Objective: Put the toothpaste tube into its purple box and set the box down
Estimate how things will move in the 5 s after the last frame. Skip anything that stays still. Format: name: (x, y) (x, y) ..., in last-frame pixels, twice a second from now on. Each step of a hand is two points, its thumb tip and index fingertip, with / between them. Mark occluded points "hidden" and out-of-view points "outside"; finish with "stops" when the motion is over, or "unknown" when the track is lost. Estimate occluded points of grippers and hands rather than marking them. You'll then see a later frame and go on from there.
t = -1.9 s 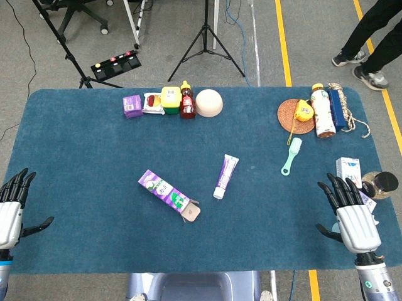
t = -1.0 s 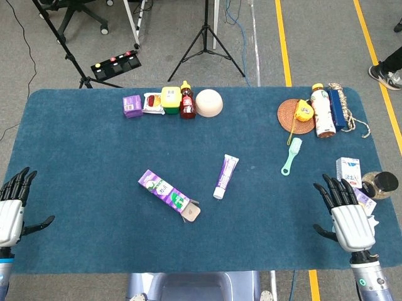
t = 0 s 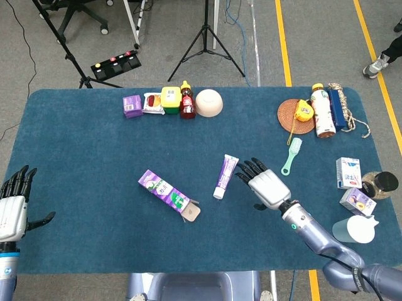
left robot hand: (55, 212)/(36, 168) (55, 210)/(37, 166) (57, 209)/(39, 166) (57, 210)/(40, 166) (58, 211)/(41, 168) (59, 212)/(43, 168) (59, 212)/(43, 168) (58, 211)/(42, 168) (58, 211)/(43, 168) (60, 212)/(44, 169) (70, 206)/(62, 162)
right robot hand: (254, 206)/(236, 174) (236, 186)/(217, 163) (231, 181)/(215, 159) (232, 178)/(220, 152) (239, 178)/(228, 152) (246, 186)/(229, 156) (245, 187)/(227, 159) (238, 187)/(224, 166) (234, 184)/(222, 166) (229, 184)/(220, 169) (236, 178)/(229, 164)

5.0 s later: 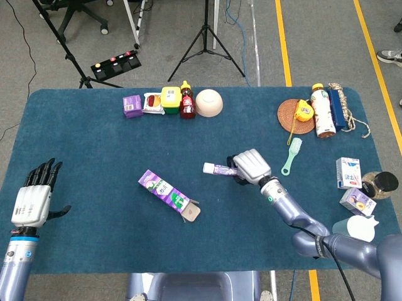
purple and white toothpaste tube: (229, 171) (244, 166) (260, 164) (265, 165) (266, 167) (258, 174) (251, 177) (243, 179) (238, 182) stops
purple toothpaste box: (167, 194) (167, 194) (167, 194) (168, 193) (166, 194) (160, 166) (164, 161) (172, 165) (181, 168) (187, 171) (189, 173)
left robot hand: (70, 206)/(62, 162) (102, 193)/(116, 153) (139, 198)/(169, 172) (157, 198)/(182, 181) (157, 199)/(178, 186) (151, 176)/(168, 155) (156, 171)/(172, 150) (165, 175)/(181, 154) (173, 177)/(188, 156) (179, 180)/(195, 159) (182, 182)/(197, 161)
right robot hand: (236, 178)/(229, 164) (249, 172)/(244, 161) (264, 171)/(261, 159) (268, 172)/(266, 160) (269, 173)/(267, 161) (262, 181)/(258, 169) (255, 184)/(251, 172) (247, 185)/(243, 173) (243, 187)/(237, 175) (241, 189)/(233, 174) (242, 189)/(233, 172)

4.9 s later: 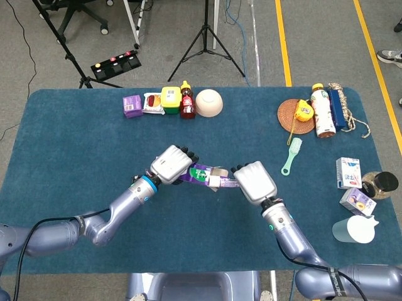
purple and white toothpaste tube: (237, 183) (241, 179) (243, 179) (243, 179) (240, 180) (234, 181) (230, 182) (225, 182) (223, 177) (220, 167) (215, 159)
purple toothpaste box: (190, 173) (188, 172) (192, 173) (196, 174) (198, 176) (202, 178) (206, 180) (209, 182) (216, 178) (217, 168) (215, 158)
left robot hand: (182, 182)/(197, 161) (181, 182)/(196, 161) (185, 182)/(200, 162) (188, 183)/(203, 162) (192, 185)/(207, 164) (197, 188)/(212, 167) (203, 190)/(216, 168) (209, 192)/(218, 170) (216, 190)/(222, 167) (217, 182)/(222, 157) (219, 173)/(217, 144)
right robot hand: (241, 189)/(232, 172) (246, 186)/(237, 169) (246, 186)/(238, 169) (244, 186)/(236, 170) (240, 188)/(231, 171) (235, 189)/(226, 173) (232, 190)/(222, 173) (228, 184)/(219, 159) (251, 157)/(244, 119) (291, 136)/(290, 98) (311, 133)/(314, 102)

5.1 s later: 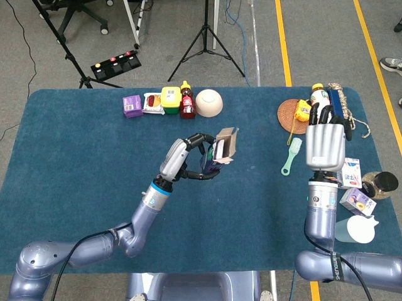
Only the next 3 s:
purple toothpaste box: (215, 156) (210, 160) (187, 167) (181, 169) stops
left robot hand: (219, 171)/(215, 142) (214, 174)/(218, 149) (182, 177)/(192, 155) (175, 179)/(193, 151) (169, 180)/(189, 142) (117, 186)/(119, 143) (80, 191)/(68, 144)
right robot hand: (313, 134)/(316, 103) (314, 138)/(317, 108) (317, 141)/(319, 113) (318, 143)/(321, 115) (319, 144)/(317, 115) (318, 165)/(318, 129) (317, 179)/(319, 140)

